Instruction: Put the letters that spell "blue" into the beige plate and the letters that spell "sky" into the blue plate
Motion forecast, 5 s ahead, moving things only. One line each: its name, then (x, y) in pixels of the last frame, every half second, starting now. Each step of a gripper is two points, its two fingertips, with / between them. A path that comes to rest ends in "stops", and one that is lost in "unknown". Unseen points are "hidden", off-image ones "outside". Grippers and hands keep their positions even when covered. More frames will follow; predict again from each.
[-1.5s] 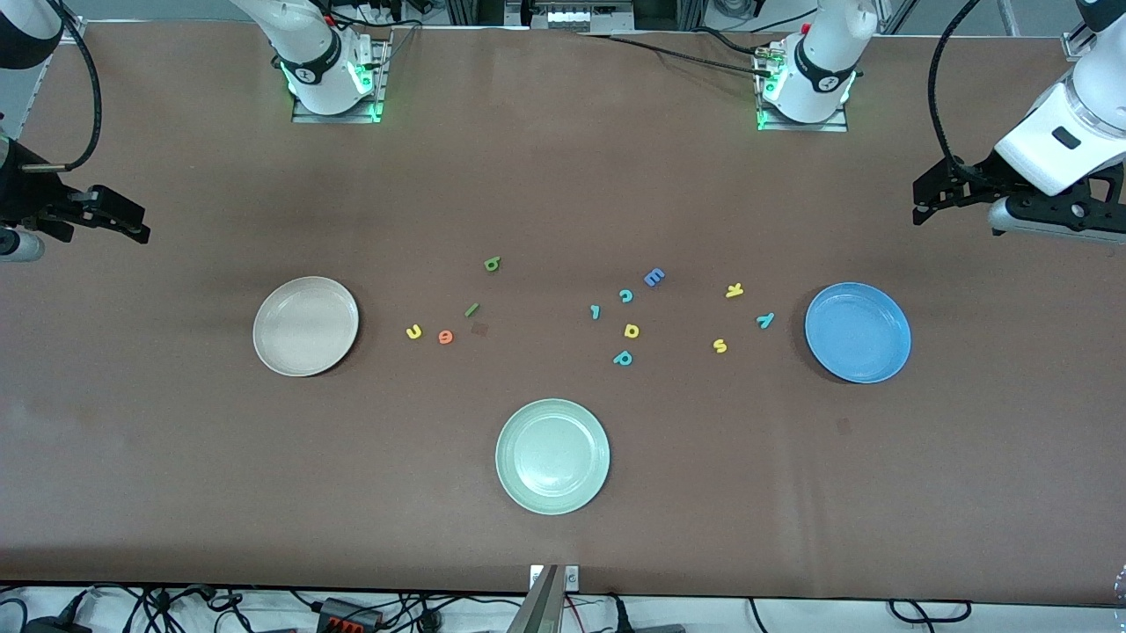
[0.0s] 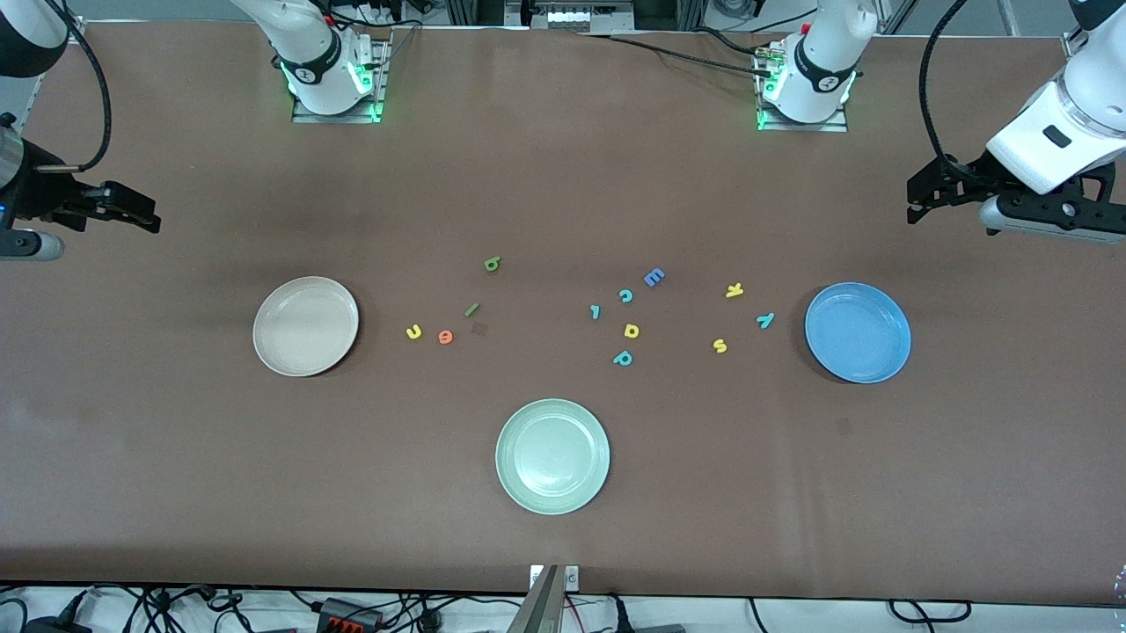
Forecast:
robot's left gripper: (911, 218)/(984, 229) (912, 218)/(985, 229) (912, 218)/(984, 229) (903, 221)/(975, 232) (856, 244)/(921, 248) (807, 294)/(865, 289) (732, 317)/(782, 303) (708, 344)/(754, 331) (703, 347)/(737, 338) (706, 347)/(734, 339) (709, 349)/(729, 343)
robot's right gripper: (88, 226)/(155, 227) (191, 263)/(248, 259) (300, 294)/(351, 283) (359, 321)/(406, 307) (375, 325)/(420, 311) (387, 329)/(422, 318) (401, 332)/(431, 322) (404, 333)/(428, 324) (408, 333)/(420, 329) (350, 343)/(362, 340) (289, 311)/(301, 311)

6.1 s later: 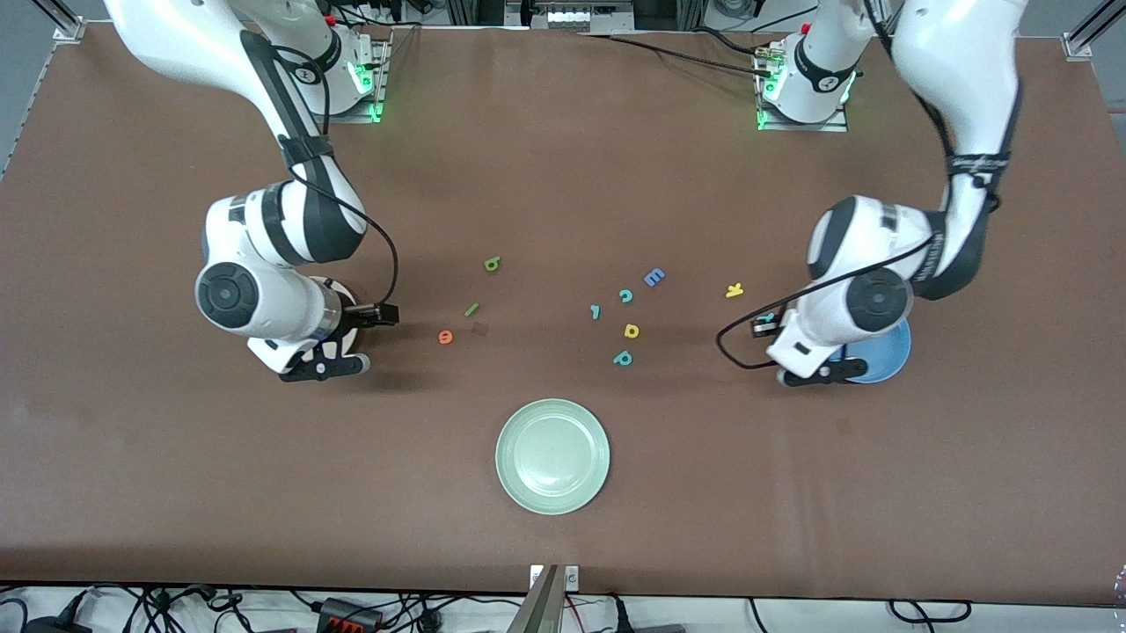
robot's left gripper: (771, 328)/(782, 326) (842, 318)/(854, 318) (826, 317)/(859, 321) (778, 286)/(824, 306) (764, 298)/(797, 331) (755, 307)/(787, 340) (755, 315)/(776, 339) (763, 324)/(771, 333) (812, 332)/(822, 341) (853, 322)/(864, 330) (841, 306)/(866, 324)
robot's right gripper: (341, 326)/(390, 320) (403, 335)/(449, 325) (415, 333)/(458, 324) (427, 336)/(455, 330) (432, 336)/(450, 332) (432, 338)/(444, 335) (360, 342)/(373, 341) (307, 314)/(320, 314) (306, 320)/(336, 319) (383, 322)/(431, 319) (429, 307)/(472, 319)

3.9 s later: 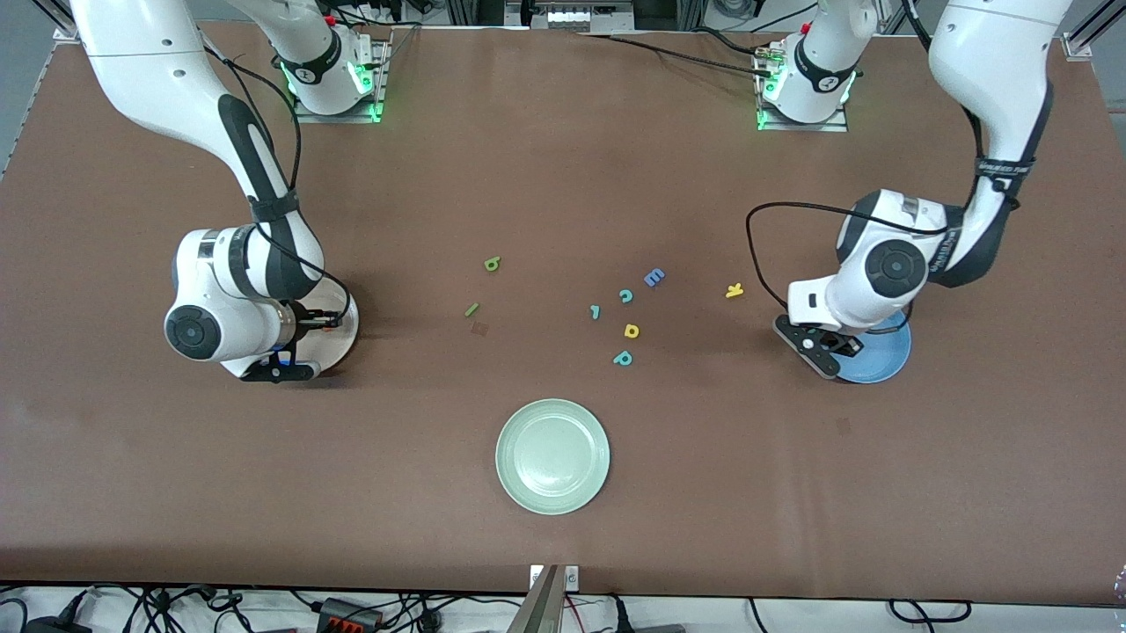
green letter l: (472, 309) hidden hidden hidden hidden hidden hidden hidden hidden (278, 324) hidden
robot's left gripper: (805, 332)/(815, 341) (850, 326)/(860, 333) (849, 309)/(871, 325) (779, 284)/(819, 313) (726, 269)/(754, 305) (724, 264)/(737, 305) (724, 261)/(735, 302) (726, 271)/(734, 299) (730, 282)/(733, 292) (759, 295)/(763, 306) (832, 318)/(839, 328)
robot's right gripper: (309, 317)/(335, 317) (367, 325)/(415, 321) (425, 309)/(470, 319) (447, 298)/(480, 316) (450, 299)/(478, 315) (461, 305)/(476, 313) (466, 311)/(469, 313) (373, 335)/(377, 336) (300, 324)/(304, 325) (270, 320)/(278, 321) (302, 325)/(341, 328)

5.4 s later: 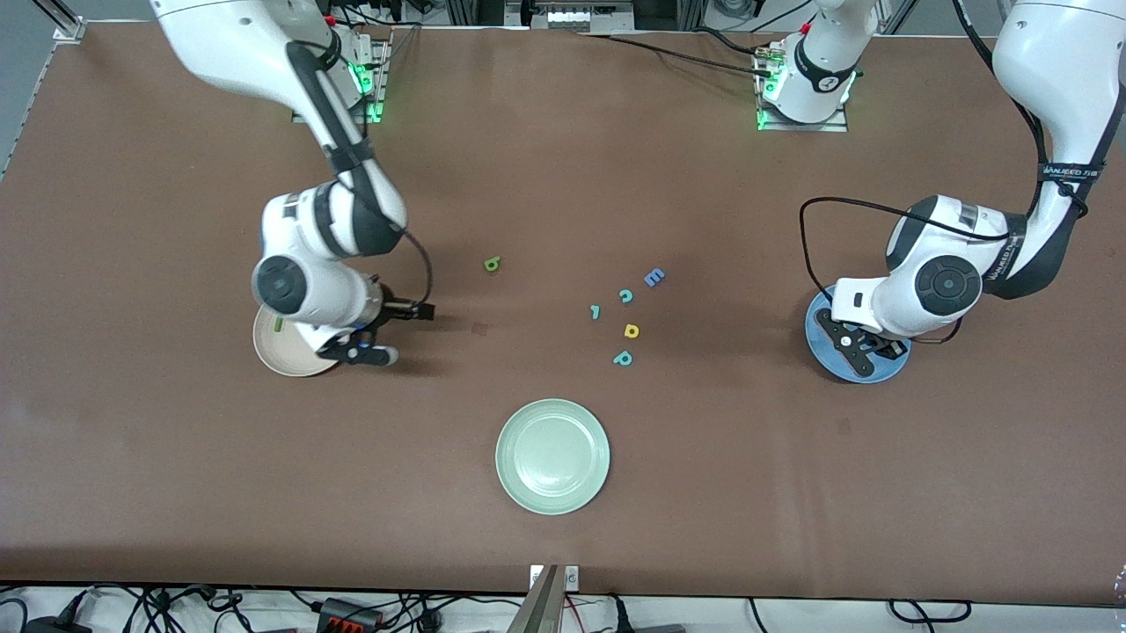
robot's left gripper: (848, 320)/(863, 339) (845, 311)/(887, 348) (822, 297)/(880, 323) (858, 298)/(924, 311) (913, 254)/(983, 258) (912, 239)/(981, 243) stops
robot's right gripper: (382, 310)/(426, 314) (447, 274)/(491, 273) (458, 262)/(501, 260) (469, 260)/(506, 257) (480, 261)/(506, 259) (484, 262)/(499, 260) (478, 277)/(489, 276) (467, 283)/(478, 283) (479, 285)/(502, 283) stops

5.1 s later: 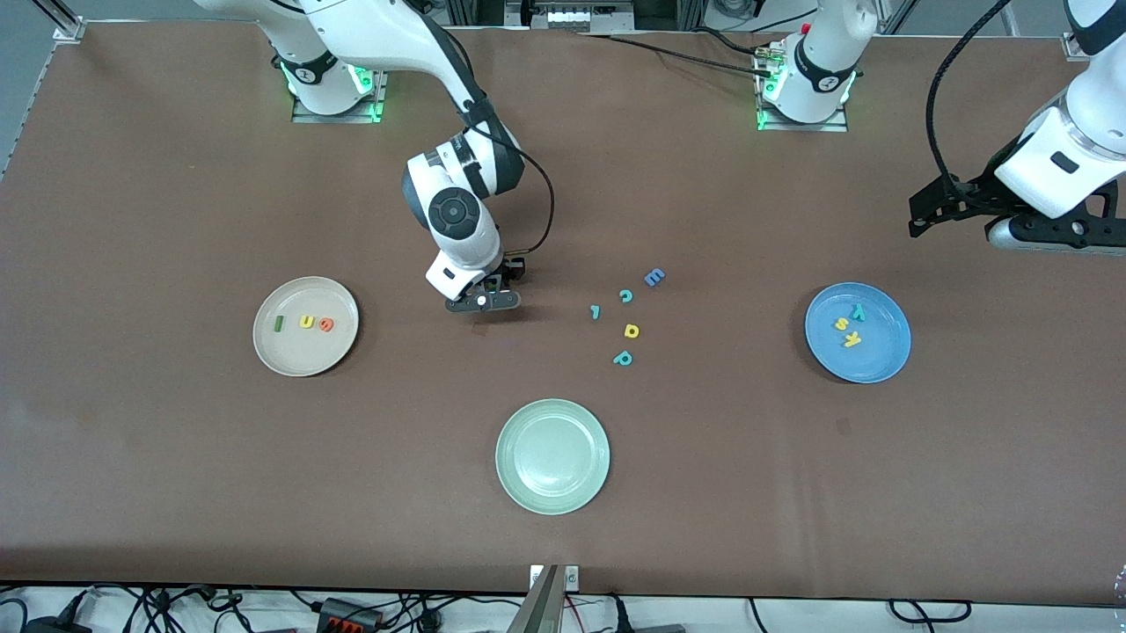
green letter b: (493, 285) (493, 285) hidden hidden hidden (313, 304) stops
robot's right gripper: (483, 284)/(506, 282) (486, 285)/(500, 284) (462, 302)/(476, 302) (316, 320)/(330, 320) (296, 307)/(311, 307) (238, 321)/(289, 323) (171, 313)/(230, 316) (170, 324)/(228, 325) (71, 298)/(140, 299) (38, 271)/(109, 276) (48, 249)/(117, 254)

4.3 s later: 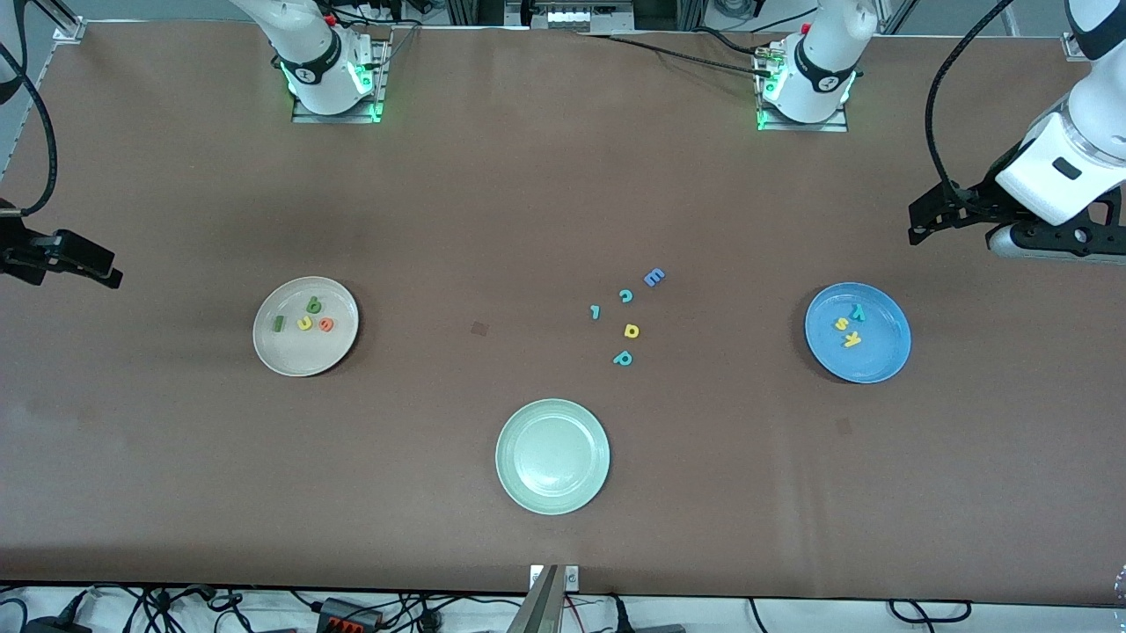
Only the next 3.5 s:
robot's right gripper: (46, 279)/(117, 282) (33, 261)/(105, 266) (63, 242)/(130, 246) (70, 222)/(137, 224) (69, 219)/(136, 220) (59, 211)/(127, 213) (59, 211)/(127, 213) unknown

